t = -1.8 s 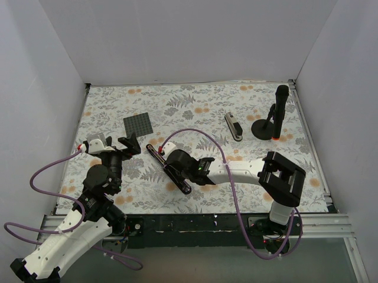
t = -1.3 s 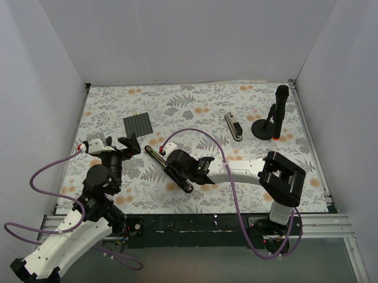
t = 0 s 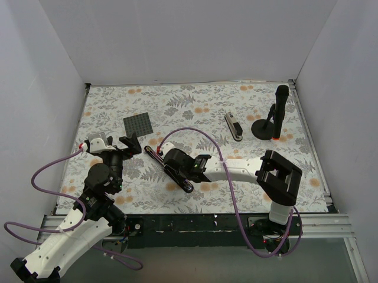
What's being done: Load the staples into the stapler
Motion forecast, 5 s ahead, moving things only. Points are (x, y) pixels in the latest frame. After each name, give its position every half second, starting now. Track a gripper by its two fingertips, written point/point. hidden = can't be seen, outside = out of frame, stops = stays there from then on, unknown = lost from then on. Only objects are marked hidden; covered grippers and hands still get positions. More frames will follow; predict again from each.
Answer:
black stapler: (169, 169) (169, 169) (169, 169) (169, 169) (169, 169) (169, 169) (169, 169) (168, 169) (170, 168) (174, 168) (178, 171)
robot's left gripper: (112, 136)/(134, 130) (111, 136)/(134, 130) (113, 136)/(135, 130) (126, 141)/(148, 136) (134, 148)/(154, 139) (139, 150)/(155, 139) (143, 150)/(158, 139) (144, 155)/(155, 146) (145, 154)/(149, 150) (151, 146)/(155, 142) (163, 151)/(168, 148)
robot's right gripper: (176, 174)/(177, 173) (175, 175)/(178, 172) (178, 178)/(185, 171) (191, 192)/(198, 181) (185, 187)/(191, 176) (186, 187)/(191, 177) (184, 185)/(189, 177) (186, 181)/(187, 179) stops

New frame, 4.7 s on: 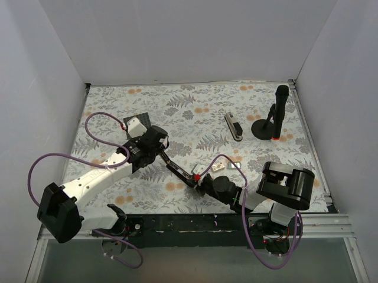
black stapler: (177, 170) (179, 173) (180, 175) (180, 177) (180, 177) (180, 177) (180, 176) (180, 175) (181, 173) (190, 162) (201, 148)
robot's left gripper: (155, 148)/(160, 144) (170, 157)/(176, 154) (177, 170)/(187, 165) (164, 155)/(178, 146) (131, 149)/(149, 137) (113, 149)/(134, 138) (112, 149)/(133, 138) stops
robot's right gripper: (187, 179)/(188, 177) (187, 178)/(188, 176) (186, 179)/(187, 177) (185, 181)/(188, 177) (188, 181)/(194, 173) (185, 176)/(187, 174) (184, 179)/(186, 178) (188, 190)/(191, 187) (177, 167)/(185, 156) (182, 176)/(186, 169) (202, 149)/(206, 146)

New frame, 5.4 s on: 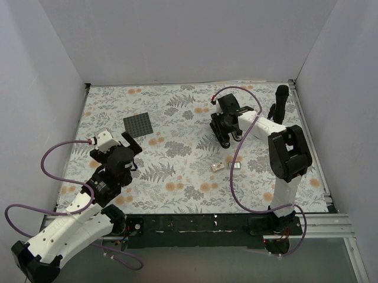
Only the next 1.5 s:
robot's left gripper: (110, 149)/(131, 137) (107, 144)/(129, 136) (94, 148)/(112, 140) (93, 149)/(111, 140)
robot's right gripper: (218, 134)/(225, 131) (231, 118)/(248, 114) (268, 139)/(289, 140) (279, 144)/(301, 149)

